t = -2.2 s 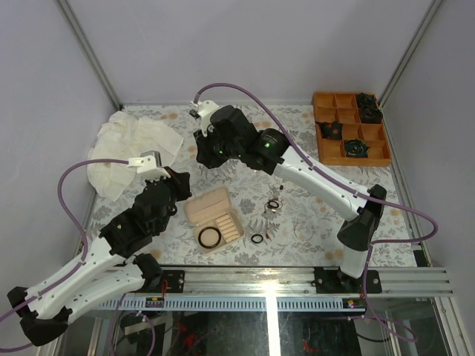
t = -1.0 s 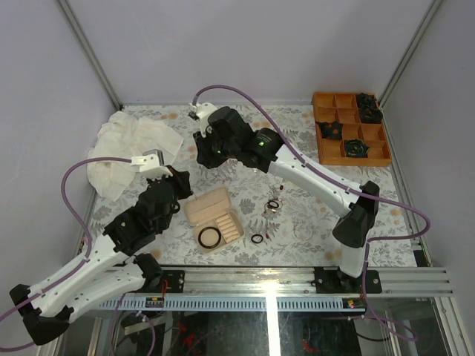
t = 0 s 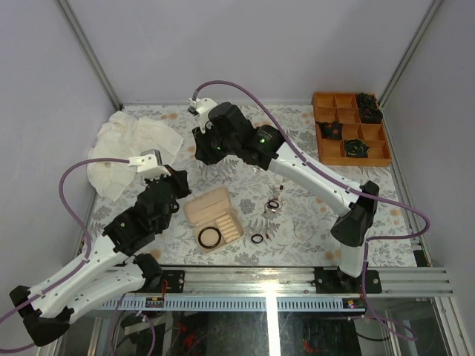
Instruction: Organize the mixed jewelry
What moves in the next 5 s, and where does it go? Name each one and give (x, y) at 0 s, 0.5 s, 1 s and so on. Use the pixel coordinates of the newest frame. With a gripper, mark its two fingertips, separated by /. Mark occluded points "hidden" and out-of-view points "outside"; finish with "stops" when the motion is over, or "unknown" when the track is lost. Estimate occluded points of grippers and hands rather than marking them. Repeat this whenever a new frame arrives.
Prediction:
thin silver necklace: (198, 182) (198, 182) (200, 185) (201, 186) (202, 187) (204, 190) (204, 193) (208, 194) (210, 193) (210, 196) (212, 200)
robot's left gripper: (184, 170)/(184, 170) (182, 169)/(182, 169) (185, 171)/(185, 171) (187, 172)/(187, 172) (190, 173)/(190, 173) (193, 176)/(193, 176) (193, 179)/(193, 179) (192, 172)/(192, 172) (195, 172)/(195, 172) (194, 183)/(194, 183) (197, 192)/(197, 192)
robot's right gripper: (197, 156)/(200, 154) (197, 156)/(199, 154) (199, 164)/(202, 162) (202, 163)/(204, 161) (209, 163)/(212, 160) (213, 171)/(216, 169) (212, 176)/(215, 174) (218, 180)/(220, 178) (224, 184)/(227, 182) stops

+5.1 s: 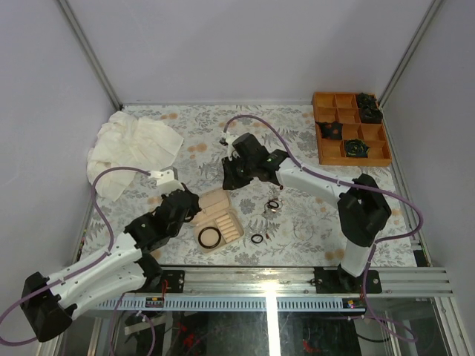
thin silver necklace: (212, 201) (210, 200) (209, 199) (209, 199) (208, 198) (206, 197) (205, 194) (204, 190) (204, 185) stops
robot's right gripper: (224, 187)/(227, 186) (220, 183)/(222, 182) (217, 182)/(220, 181) (216, 183)/(218, 182) (214, 181)/(217, 180) (211, 178)/(214, 177) (210, 175)/(212, 174) (211, 169)/(214, 167) (209, 153)/(212, 152) stops

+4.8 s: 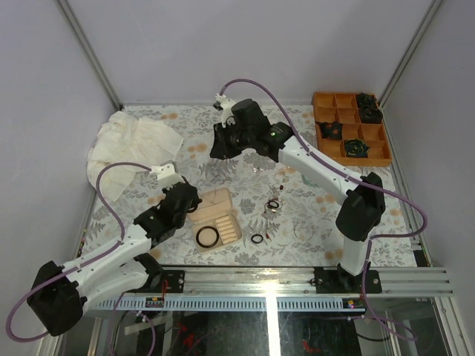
thin silver necklace: (206, 182) (206, 183) (205, 183) (204, 184) (204, 186) (202, 188) (197, 187) (195, 191) (197, 195) stops
robot's left gripper: (195, 187)/(195, 187) (193, 185)/(193, 185) (191, 184)/(191, 184) (191, 183)/(191, 183) (192, 188)/(192, 188) (190, 190)/(190, 190) (183, 177)/(183, 177) (181, 181)/(181, 181) (185, 192)/(185, 192) (188, 189)/(188, 189) (189, 194)/(189, 194)
robot's right gripper: (211, 155)/(214, 154) (211, 154)/(213, 153) (210, 155)/(212, 154) (208, 155)/(210, 154) (210, 162)/(212, 161) (211, 166)/(213, 165) (208, 168)/(210, 167) (203, 174)/(205, 173) (203, 178)/(205, 177) stops

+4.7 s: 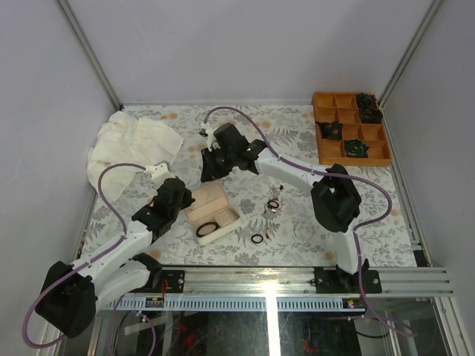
robot's right gripper: (202, 180)/(205, 179) (199, 179)/(201, 178) (194, 181)/(196, 180) (195, 183)/(198, 182) (197, 185)/(199, 184) (198, 184)/(201, 183) (196, 182)/(199, 181) (190, 180)/(192, 179) (190, 191)/(192, 190) (193, 198)/(196, 197) (198, 199)/(200, 198)

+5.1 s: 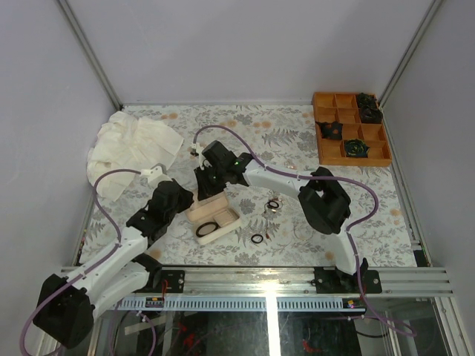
robot's left gripper: (191, 192)/(191, 192) (195, 192)/(195, 192) (193, 194)/(196, 192) (185, 190)/(188, 187) (182, 190)/(186, 188) (182, 190)/(186, 188) (182, 189)/(186, 187) stops
robot's right gripper: (199, 199)/(202, 198) (203, 197)/(206, 196) (203, 197)/(205, 195) (199, 194)/(202, 192) (199, 196)/(202, 195) (200, 200)/(203, 199) (198, 202)/(204, 199) (198, 202)/(205, 198) (212, 206)/(217, 203) (219, 201)/(225, 197) (259, 177)/(265, 176)

